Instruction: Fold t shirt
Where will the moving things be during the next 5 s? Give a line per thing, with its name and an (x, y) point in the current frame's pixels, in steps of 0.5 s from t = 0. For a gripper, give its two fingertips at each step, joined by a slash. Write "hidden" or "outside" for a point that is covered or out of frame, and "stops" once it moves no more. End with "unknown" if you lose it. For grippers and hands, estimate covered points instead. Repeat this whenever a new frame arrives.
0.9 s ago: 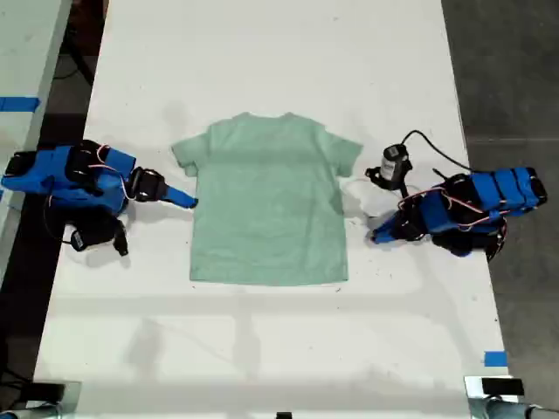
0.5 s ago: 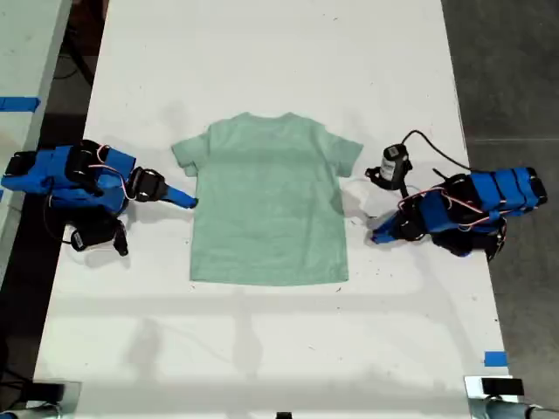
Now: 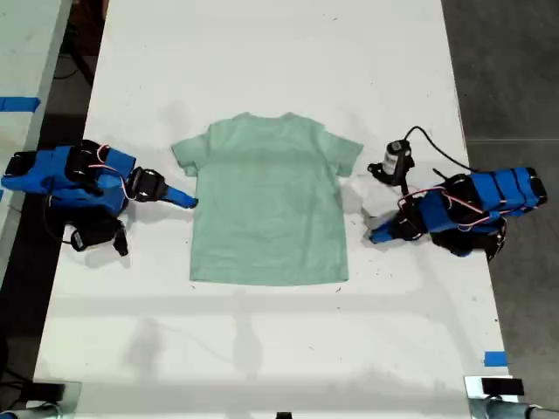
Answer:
robot's left gripper: (194, 206)/(195, 206) (189, 221)/(192, 219) (189, 220)/(191, 219) (194, 208)/(198, 205) (194, 208)/(197, 206) (194, 208)/(197, 206) (193, 208)/(197, 206) (194, 207)/(197, 204) (194, 206)/(197, 204) (196, 186)/(196, 186) (196, 179)/(196, 178)
robot's right gripper: (376, 235)/(375, 237) (372, 246)/(370, 246) (362, 197)/(354, 197) (368, 156)/(345, 156) (364, 146)/(341, 145) (363, 154)/(351, 154) (358, 136)/(357, 136) (302, 149)/(297, 150) (329, 134)/(306, 136) (371, 217)/(370, 218) (373, 215)/(372, 215)

